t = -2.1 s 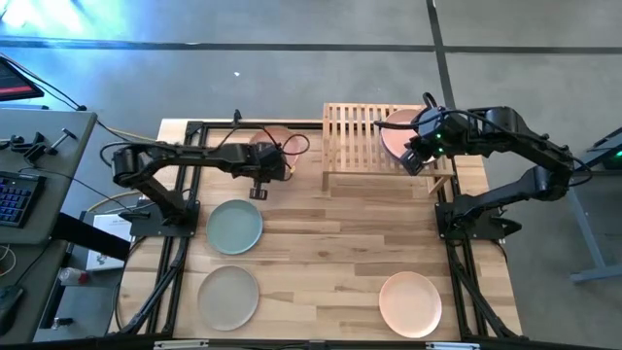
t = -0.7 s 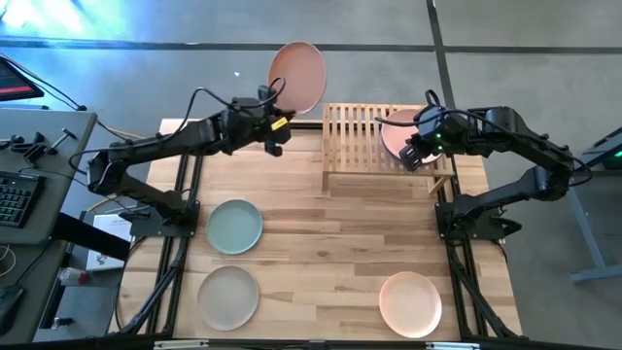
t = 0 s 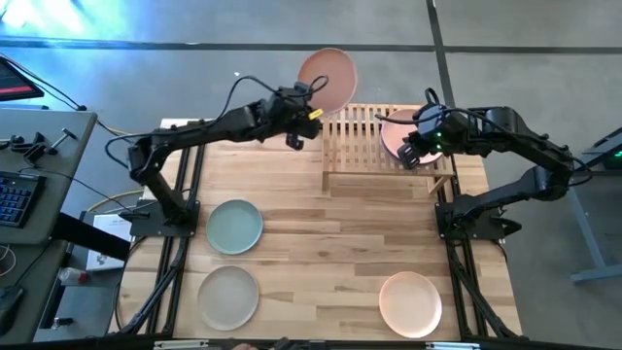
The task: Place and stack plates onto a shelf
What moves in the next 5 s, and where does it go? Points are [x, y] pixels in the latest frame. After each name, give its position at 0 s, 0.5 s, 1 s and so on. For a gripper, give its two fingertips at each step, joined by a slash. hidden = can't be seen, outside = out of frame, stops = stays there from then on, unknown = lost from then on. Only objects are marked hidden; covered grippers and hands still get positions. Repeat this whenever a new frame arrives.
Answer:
dusty rose plate: [328, 83] [341, 107] [346, 123] [348, 131] stops
robot's left gripper: [317, 112]/[317, 112] [325, 132]/[325, 132] [324, 148]/[324, 148] [324, 155]/[324, 155] [326, 154]/[326, 154] [327, 153]/[326, 154] [329, 146]/[326, 150] [326, 141]/[323, 145] [317, 136]/[315, 141] [284, 146]/[284, 150] [263, 155]/[263, 159]
robot's right gripper: [404, 139]/[408, 136] [404, 139]/[408, 136] [404, 139]/[408, 136] [404, 139]/[408, 136] [404, 140]/[408, 137] [404, 140]/[407, 137] [404, 140]/[407, 137] [404, 140]/[407, 137] [400, 147]/[403, 145] [379, 194]/[381, 190] [371, 242]/[372, 237]

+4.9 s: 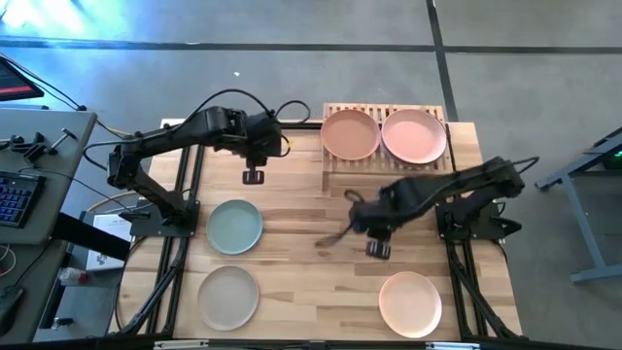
pale peach plate: [410, 304] [410, 304] [410, 304] [410, 304] [409, 304] [405, 302] [384, 287] [363, 271] [346, 243] [334, 218] [330, 206]
robot's left gripper: [266, 154]/[266, 157] [264, 167]/[264, 171] [264, 185]/[265, 188] [265, 197]/[265, 201] [267, 198]/[267, 202] [269, 198]/[269, 202] [269, 198]/[270, 202] [269, 195]/[270, 199] [266, 196]/[267, 203] [279, 197]/[283, 204] [291, 191]/[296, 197]
robot's right gripper: [372, 234]/[373, 228] [375, 263]/[375, 257] [391, 287]/[390, 281] [394, 285]/[392, 280] [390, 280]/[388, 275] [392, 281]/[392, 281] [389, 276]/[389, 276] [377, 246]/[377, 246] [367, 225]/[367, 225] [358, 198]/[358, 198] [357, 188]/[357, 188]

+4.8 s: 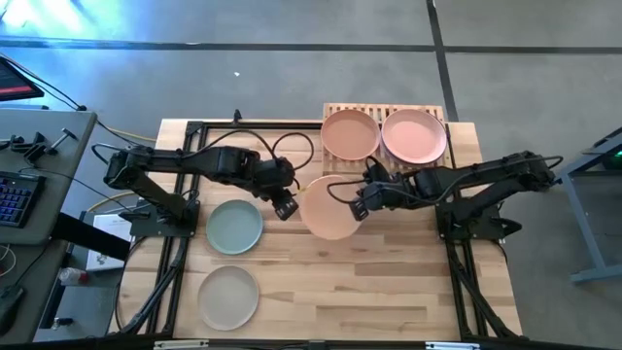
pale peach plate: [331, 207] [327, 203] [323, 200] [321, 198] [319, 196] [316, 192] [313, 187] [310, 177] [319, 142] [323, 113] [321, 107]
robot's left gripper: [286, 193]/[291, 200] [293, 184]/[298, 189] [292, 180]/[298, 185] [295, 183]/[296, 184] [295, 182]/[295, 183] [291, 177]/[291, 177] [291, 175]/[291, 175] [288, 162]/[288, 162] [295, 130]/[295, 130] [298, 105]/[299, 105] [293, 99]/[294, 100]
robot's right gripper: [357, 192]/[357, 192] [354, 187]/[354, 187] [350, 185]/[350, 185] [346, 184]/[346, 184] [346, 186]/[346, 186] [343, 182]/[343, 182] [337, 180]/[342, 178] [345, 157]/[352, 155] [354, 142]/[361, 139] [356, 121]/[364, 119] [354, 101]/[361, 97]

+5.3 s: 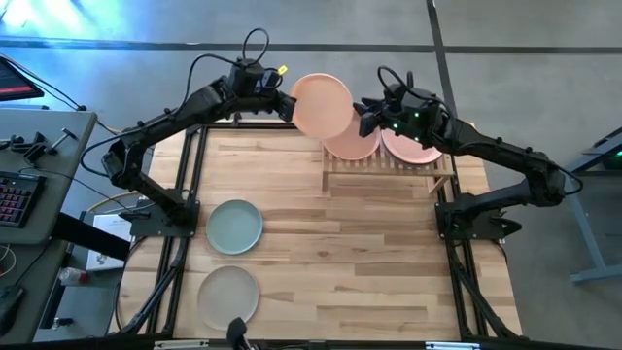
pale peach plate: [322, 106] [325, 111] [329, 116] [333, 118] [343, 110] [351, 105] [351, 109] [352, 114] [352, 123] [351, 128] [349, 132]
robot's left gripper: [295, 100]/[295, 100] [302, 108]/[303, 108] [302, 108]/[303, 109] [304, 109]/[307, 112] [297, 99]/[302, 103] stops
robot's right gripper: [354, 104]/[360, 100] [353, 109]/[359, 106] [356, 111]/[357, 111] [359, 112]/[359, 112] [371, 103]/[371, 103] [372, 101]/[372, 101] [375, 88]/[375, 88] [369, 97]/[369, 97] [367, 105]/[367, 105] [366, 107]/[366, 107] [367, 105]/[370, 103]

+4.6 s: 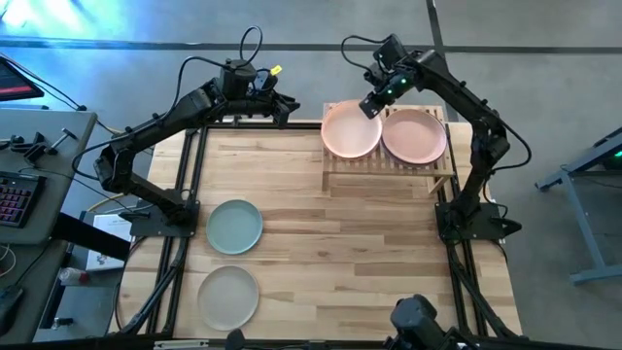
teal plate: [234, 227] [234, 227] [234, 227] [234, 227] [234, 227] [234, 227] [234, 227] [244, 223] [253, 220] [264, 212] [283, 187]
robot's left gripper: [295, 101]/[299, 105] [291, 106]/[296, 110] [256, 155]/[259, 161] [244, 190]/[245, 197] [244, 196]/[245, 203] [243, 200]/[242, 206] [243, 197]/[241, 204] [243, 199]/[242, 205] [243, 201]/[243, 202] [260, 187]/[260, 187] [271, 163]/[271, 163]
robot's right gripper: [366, 107]/[368, 106] [366, 103]/[369, 100] [350, 108]/[353, 105] [339, 135]/[342, 132] [335, 148]/[338, 144] [334, 151]/[337, 148] [334, 151]/[337, 147] [334, 151]/[337, 148] [334, 151]/[337, 148] [337, 152]/[340, 149] [337, 147]/[340, 144]

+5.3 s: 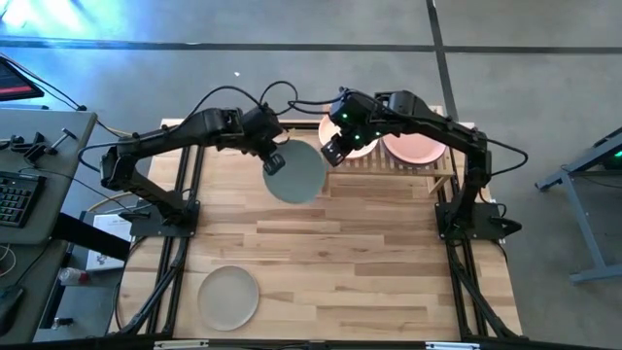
teal plate: [294, 172] [298, 170] [302, 168] [304, 167] [307, 171] [319, 153] [333, 130] [346, 113] [352, 123] stops
robot's left gripper: [275, 148]/[275, 148] [280, 145]/[280, 145] [285, 141]/[285, 141] [285, 141]/[286, 141] [290, 142]/[292, 147] [288, 136]/[291, 142] [285, 134]/[288, 140] [283, 129]/[287, 135] [279, 122]/[284, 127] stops
robot's right gripper: [332, 148]/[336, 146] [322, 152]/[325, 149] [322, 154]/[325, 151] [325, 152]/[325, 151] [327, 153]/[327, 153] [335, 148]/[335, 148] [344, 120]/[344, 120] [366, 93]/[366, 93] [369, 105]/[369, 105] stops

